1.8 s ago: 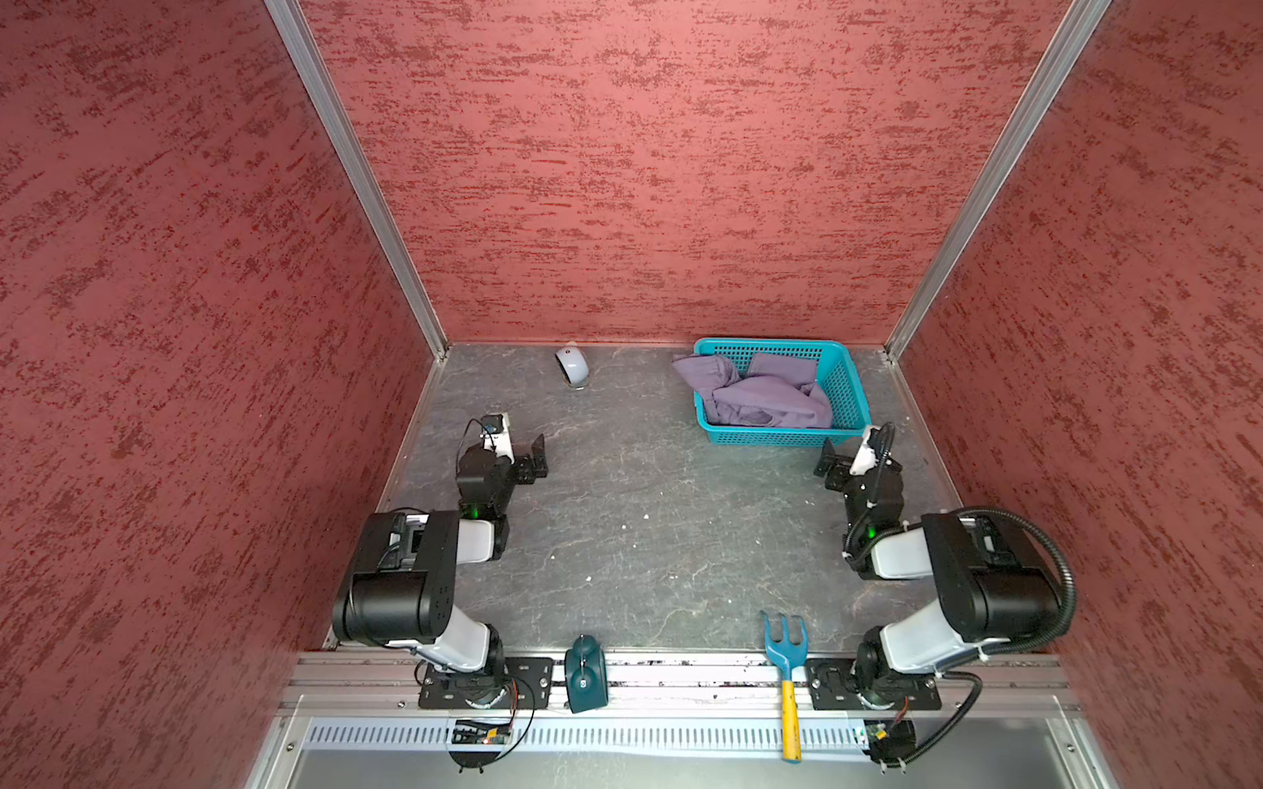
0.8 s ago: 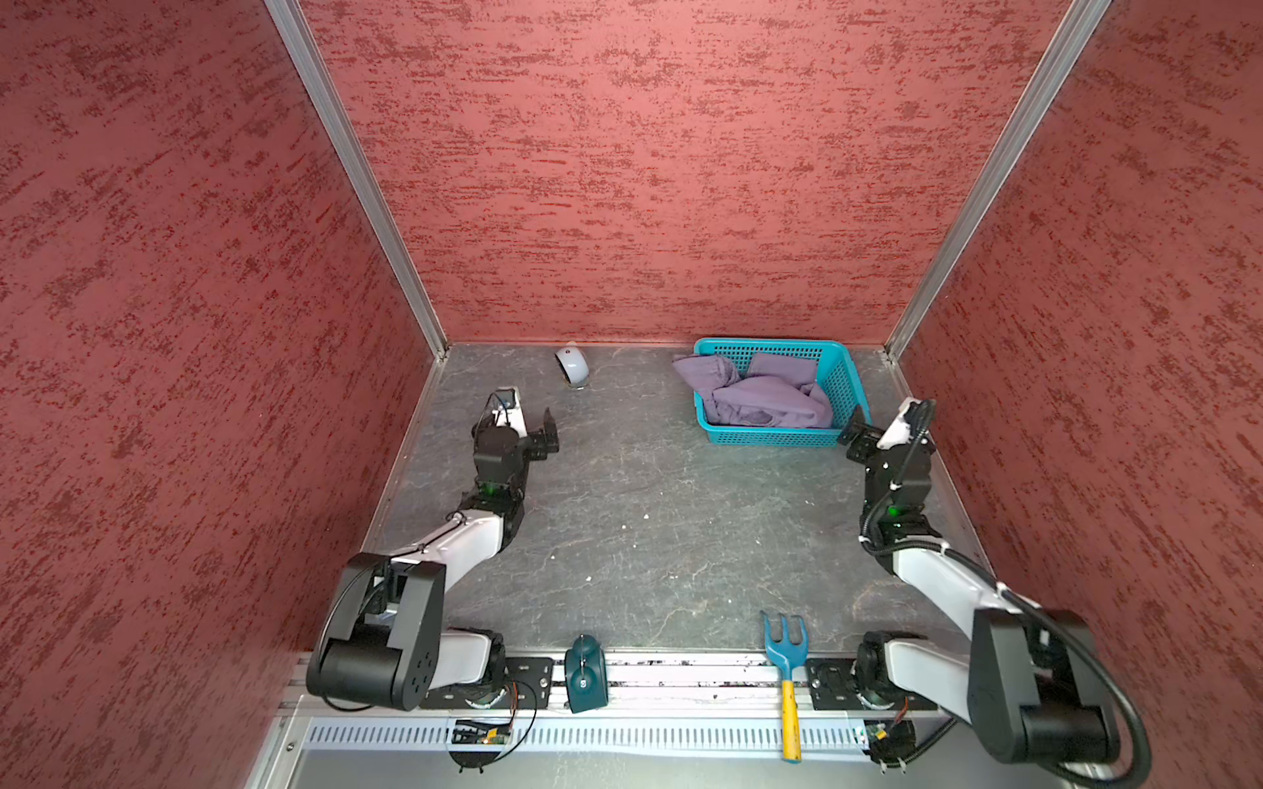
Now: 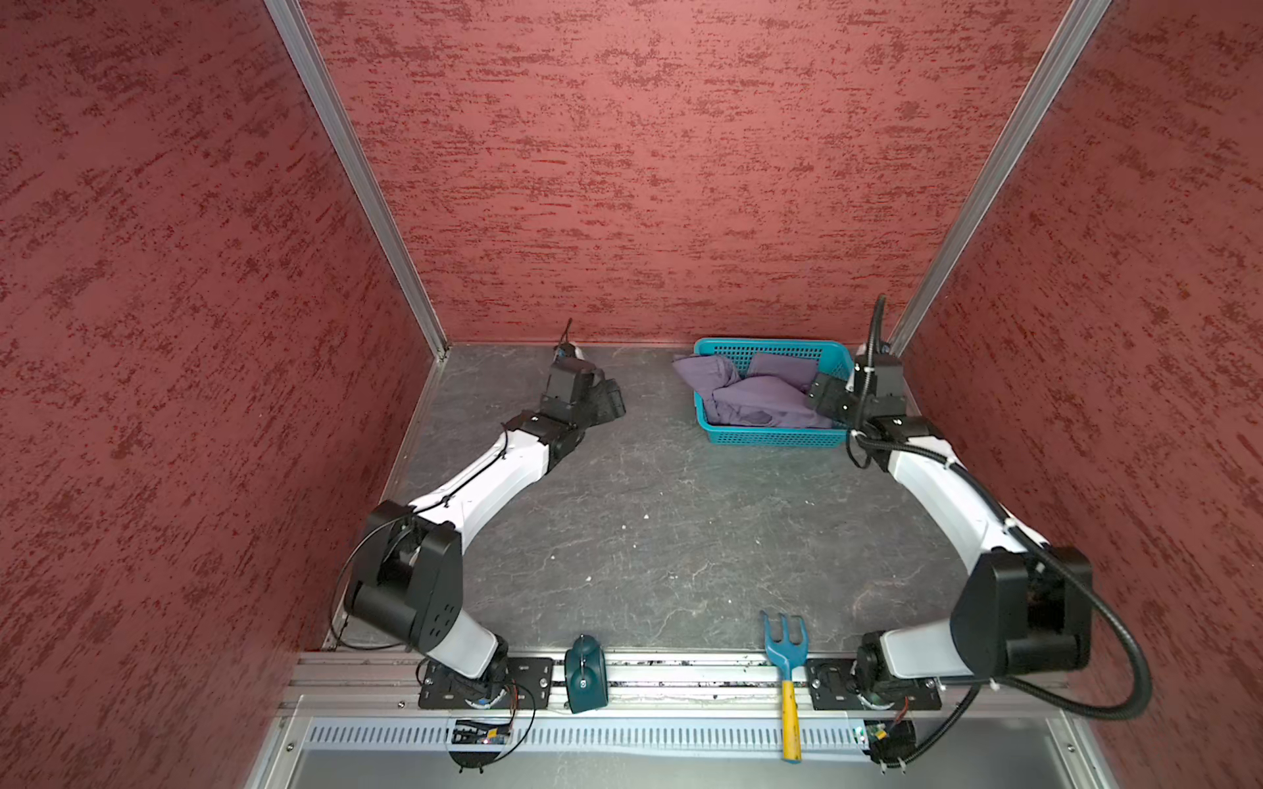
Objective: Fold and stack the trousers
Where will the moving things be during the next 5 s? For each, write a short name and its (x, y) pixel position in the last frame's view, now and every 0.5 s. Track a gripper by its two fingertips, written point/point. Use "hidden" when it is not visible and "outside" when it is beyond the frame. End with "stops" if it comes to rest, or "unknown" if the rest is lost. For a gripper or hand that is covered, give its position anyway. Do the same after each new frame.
purple trousers: (760, 391) (754, 391) (771, 374) (749, 344) (688, 415) (653, 497) (658, 495) (659, 495) (647, 492) (633, 497) (622, 509)
teal plastic basket: (782, 391) (782, 391) (792, 385) (804, 377) stops
robot's left gripper: (579, 401)/(617, 390) (661, 417)/(692, 411) (702, 422)/(720, 418) (700, 425)/(729, 420) (589, 434)/(625, 420) (586, 451)/(630, 437) (674, 430)/(717, 435) (695, 450)/(710, 454) (662, 409)/(665, 409) (563, 431)/(567, 430) (563, 451)/(600, 430)
robot's right gripper: (813, 386)/(859, 402) (760, 397)/(798, 409) (776, 361)/(780, 363) (783, 213)/(789, 213) (648, 341)/(654, 339) (693, 418)/(737, 417) (779, 409)/(827, 425) (779, 412)/(826, 429) (769, 407)/(811, 422) (749, 390)/(792, 399) (719, 410)/(755, 406)

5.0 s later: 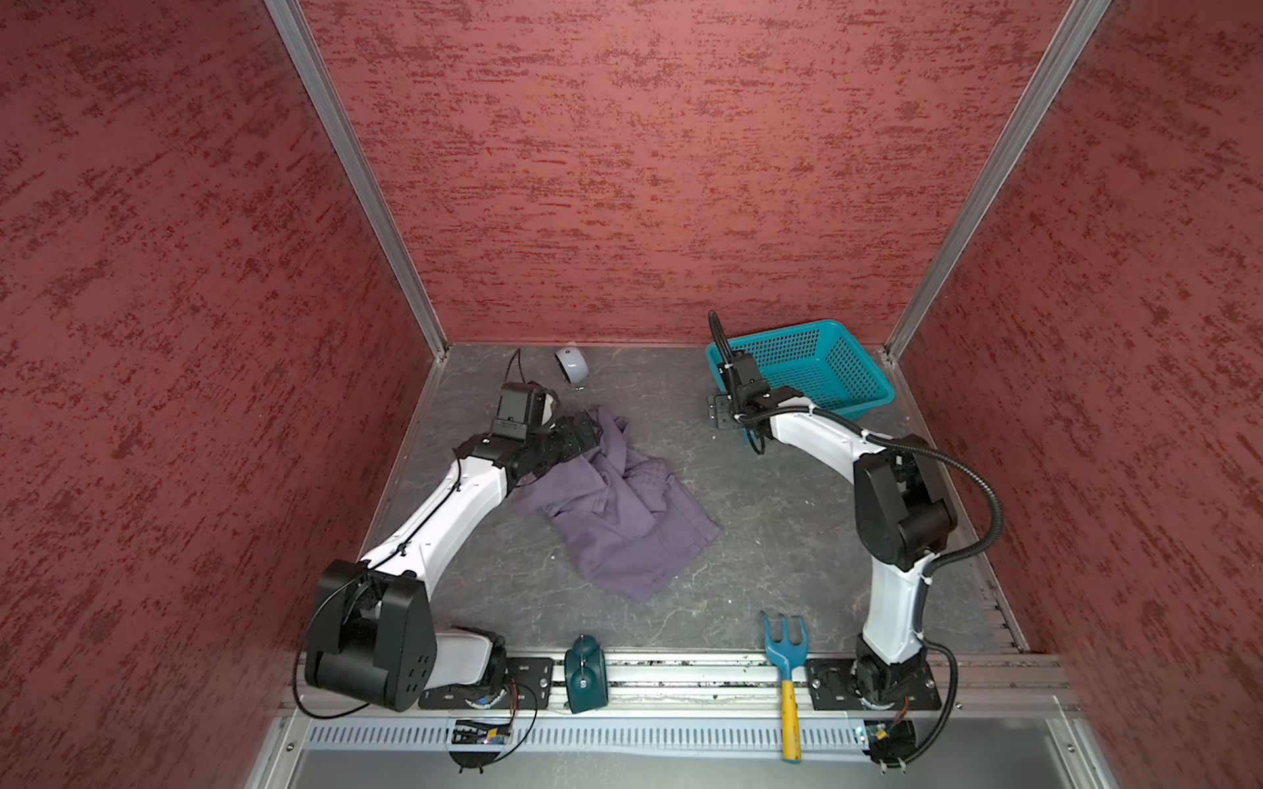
purple trousers: (622, 509) (622, 509) (622, 509) (622, 509) (622, 509) (633, 500) (671, 449) (691, 392) (675, 394) (711, 381) (852, 331)
teal plastic basket: (799, 377) (819, 376) (848, 375) stops
robot's left gripper: (563, 451)/(600, 430) (568, 450)/(603, 426) (572, 448)/(605, 424) (594, 445)/(616, 436) (632, 461)/(662, 461) (654, 492)/(661, 493) (733, 373)/(736, 374) (709, 253)/(714, 253) (712, 242)/(717, 243) (726, 246)/(731, 248) (734, 248)/(739, 250)
robot's right gripper: (719, 410)/(754, 406) (743, 395)/(758, 394) (765, 371)/(783, 371) (768, 376)/(798, 373) (766, 377)/(804, 382) (791, 398)/(834, 410) (792, 398)/(823, 405) (776, 391)/(817, 396) (627, 424)/(658, 415) (708, 345)/(709, 345) (893, 244)/(894, 244)

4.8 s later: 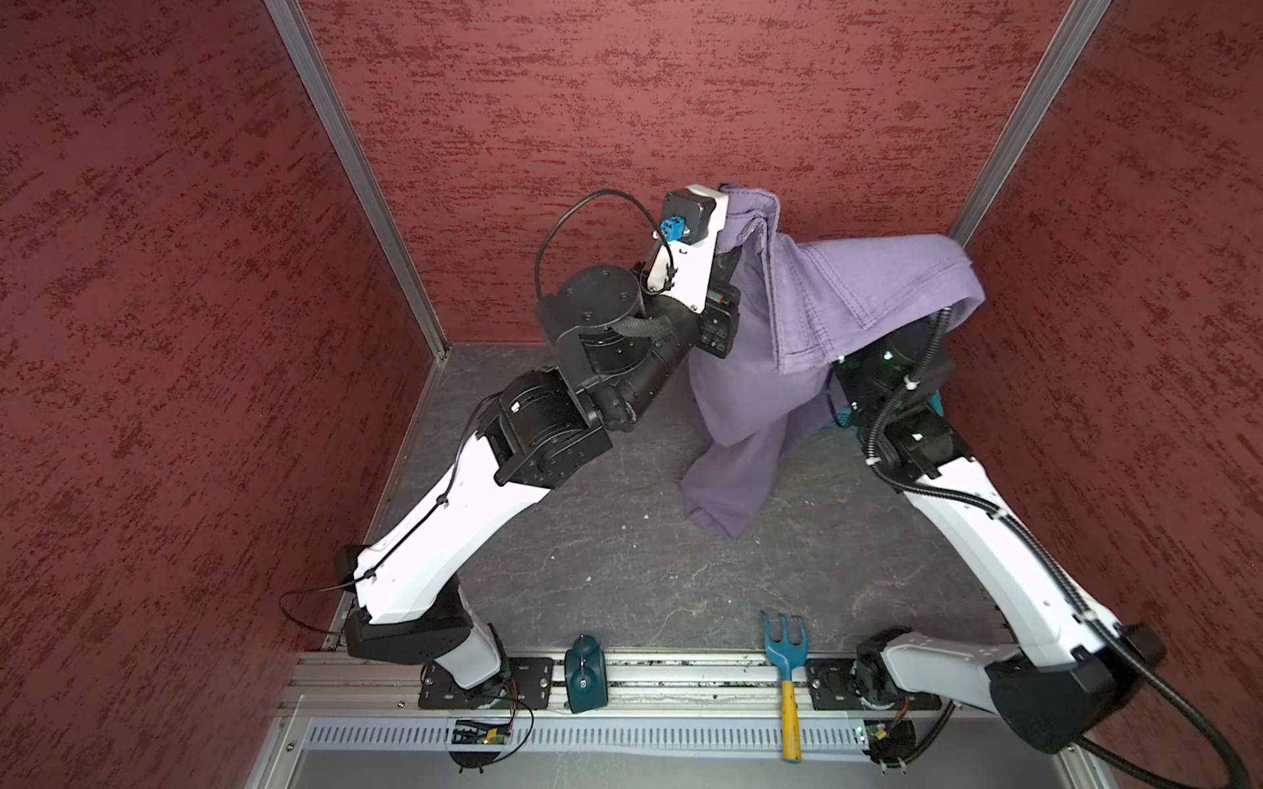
purple trousers: (803, 339) (870, 344) (741, 438) (697, 506) (671, 516) (667, 517) (668, 517) (675, 519) (687, 523) (694, 519) (701, 517)
robot's left gripper: (730, 245)/(735, 246) (728, 273)/(733, 274) (548, 399)/(551, 398) (469, 491)/(473, 487) (461, 502)/(488, 472) (502, 496)/(536, 469) (508, 498)/(543, 473) (513, 494)/(546, 472) (533, 472)/(539, 468) (521, 451)/(543, 438) (524, 438)/(559, 418)
robot's right gripper: (820, 280)/(820, 281) (926, 212)/(927, 212) (723, 348)/(724, 348) (662, 406)/(676, 406) (725, 423)/(751, 424) (822, 490)/(853, 505) (817, 486)/(830, 494) (911, 465)/(911, 465) (941, 461)/(942, 461) (1017, 429)/(1018, 429) (1026, 422)/(1026, 422)

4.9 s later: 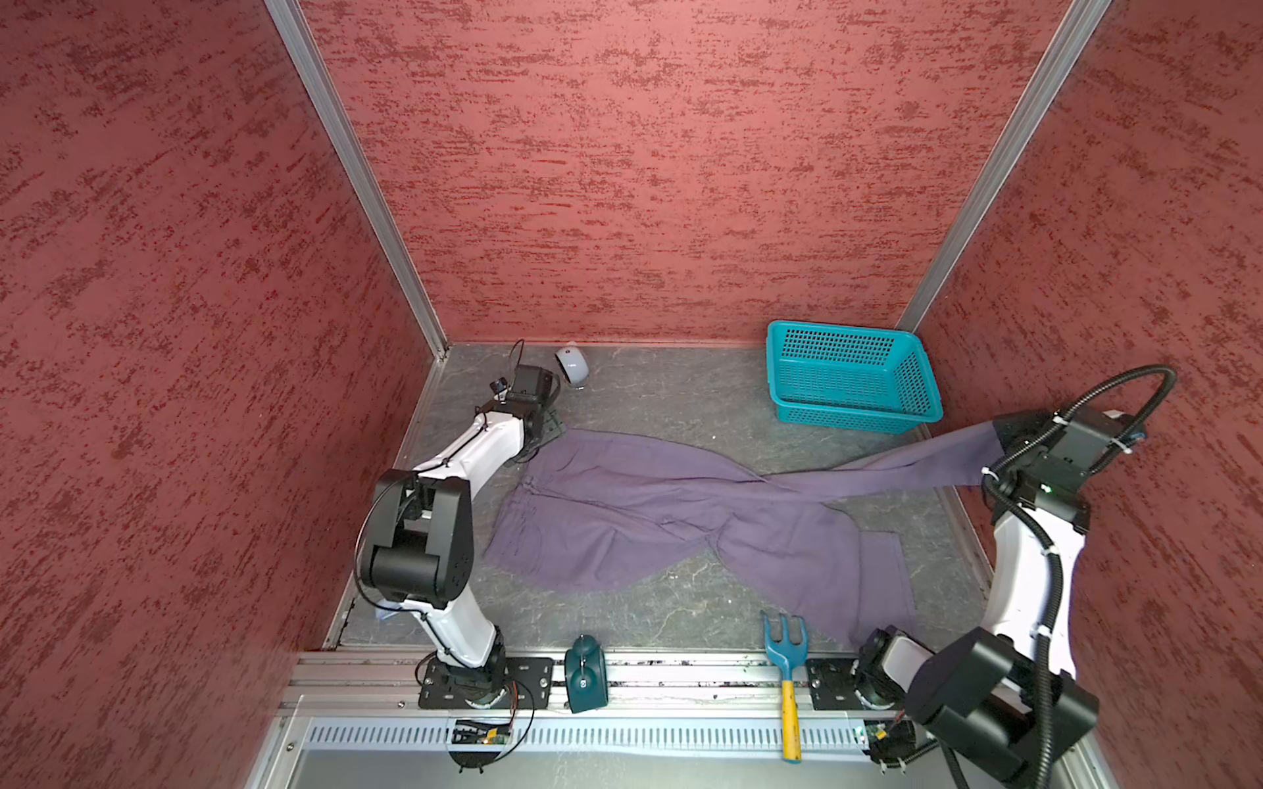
purple trousers: (701, 517) (701, 517) (699, 515) (675, 516) (669, 508) (667, 517) (665, 524) (665, 521) (665, 521) (665, 521) (674, 514)
robot's left gripper: (513, 449)/(550, 427) (535, 452)/(571, 433) (547, 437)/(548, 436) (461, 449)/(462, 448) (459, 440)/(460, 438) (420, 444)/(421, 442) (442, 448)/(443, 447) (453, 437)/(455, 436) stops
robot's right gripper: (1030, 421)/(1030, 421) (1021, 426)/(1021, 427) (1019, 428)/(1019, 428) (939, 445)/(939, 446) (953, 426)/(954, 427) (1033, 465)/(1033, 466) (934, 466)/(945, 485) (923, 478)/(929, 484) (880, 515)/(899, 534) (889, 499)/(890, 501) (949, 455)/(949, 455)

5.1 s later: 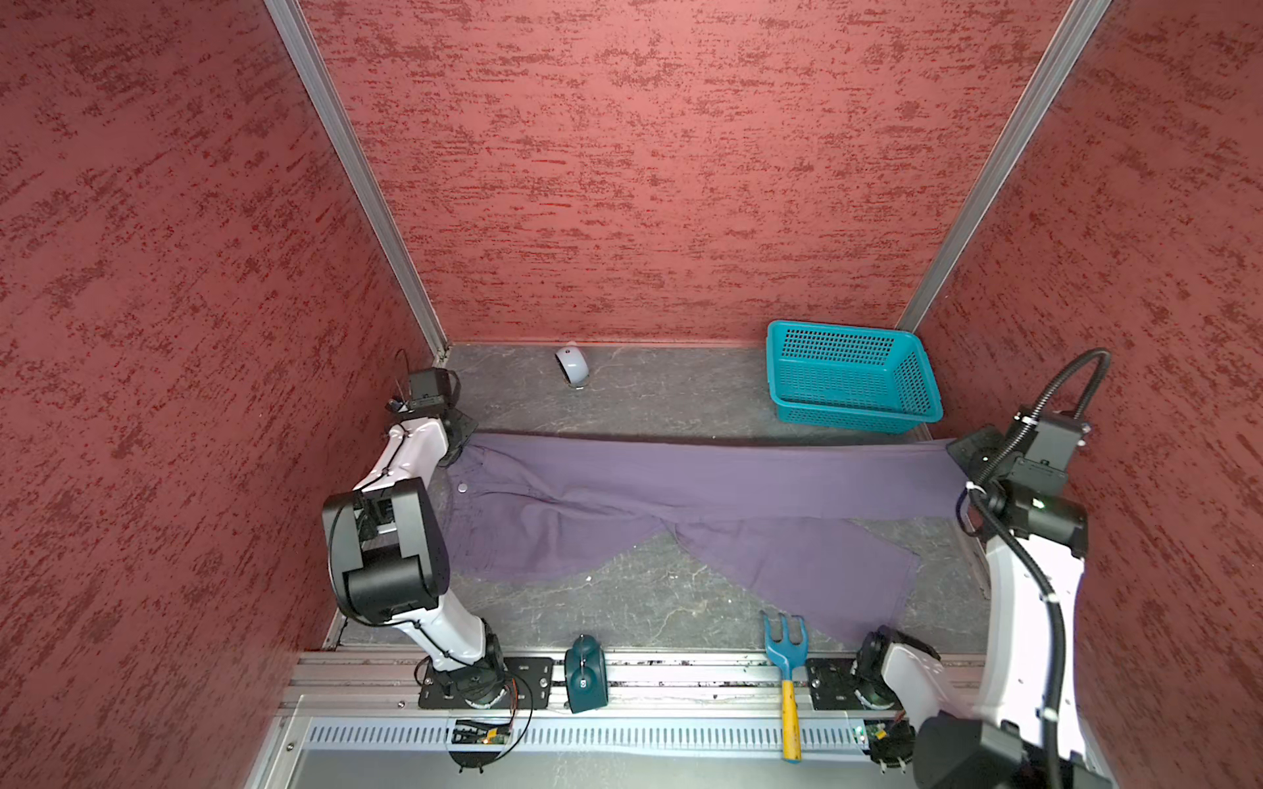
purple trousers: (677, 511) (677, 514) (683, 504) (687, 497) (687, 497) (687, 497) (687, 497) (685, 493) (677, 485) (674, 489) (670, 493)
robot's left gripper: (451, 442)/(452, 441) (437, 434)/(438, 433) (468, 414)/(469, 412) (462, 415)/(477, 401) (447, 443)/(474, 415) (492, 488)/(508, 472) (499, 508)/(527, 483) (519, 506)/(522, 504) (512, 503)/(512, 503) (499, 507)/(499, 506) (487, 507)/(496, 498)
robot's right gripper: (980, 447)/(981, 448) (984, 467)/(985, 468) (923, 455)/(923, 456) (905, 430)/(917, 449) (880, 453)/(902, 481) (804, 545)/(830, 563) (779, 566)/(803, 579) (821, 548)/(821, 548) (858, 484)/(859, 484) (869, 496)/(869, 496) (859, 480)/(879, 495)

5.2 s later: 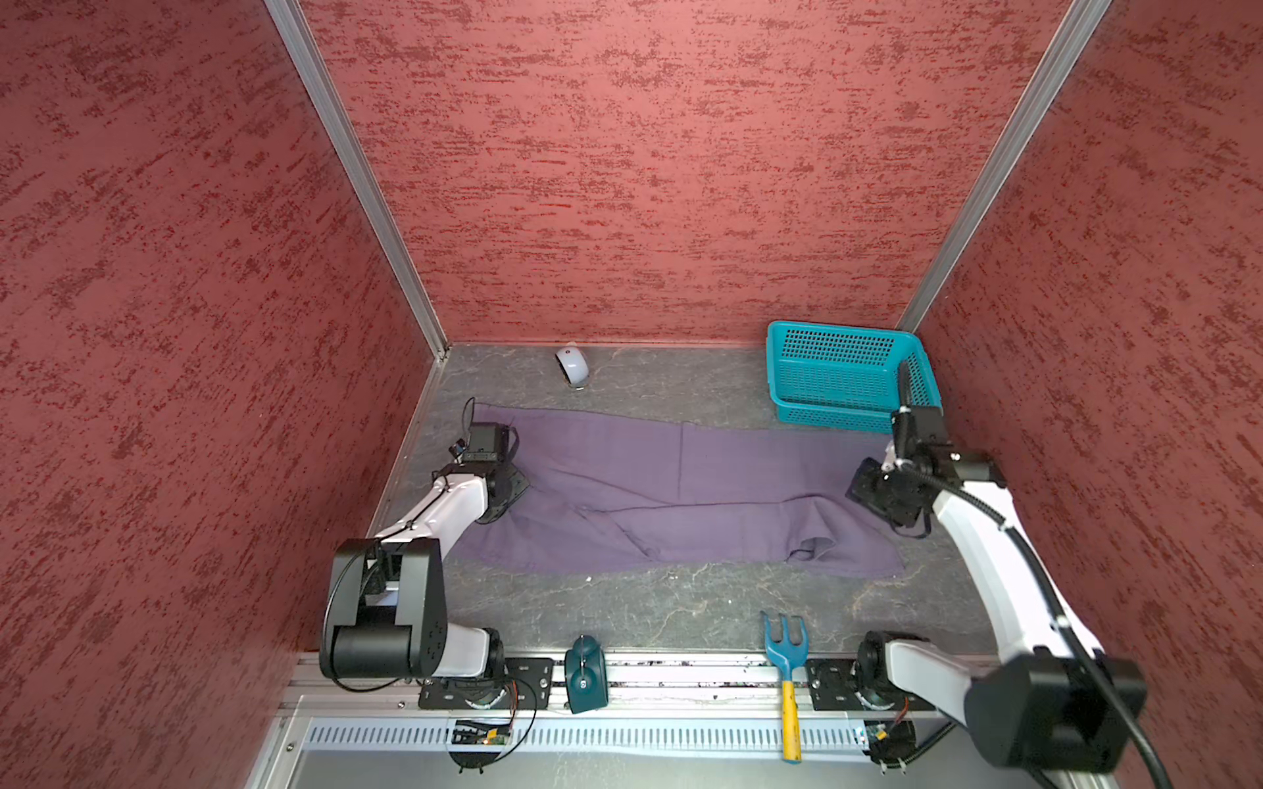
robot's left gripper: (500, 499)/(511, 489) (550, 488)/(572, 475) (583, 493)/(591, 489) (578, 474)/(578, 474) (553, 463)/(570, 452) (599, 502)/(632, 492) (622, 528)/(646, 524) (620, 508)/(620, 507) (626, 454)/(626, 454) (622, 448)/(651, 438) (632, 431)/(662, 422)
robot's right gripper: (850, 493)/(872, 506) (805, 563)/(838, 576) (806, 544)/(809, 545) (825, 518)/(825, 518) (822, 532)/(822, 533) (834, 474)/(835, 475) (839, 479)/(840, 479) (848, 503)/(848, 504) (859, 531)/(860, 532) (855, 553)/(856, 553) (843, 548)/(843, 548)

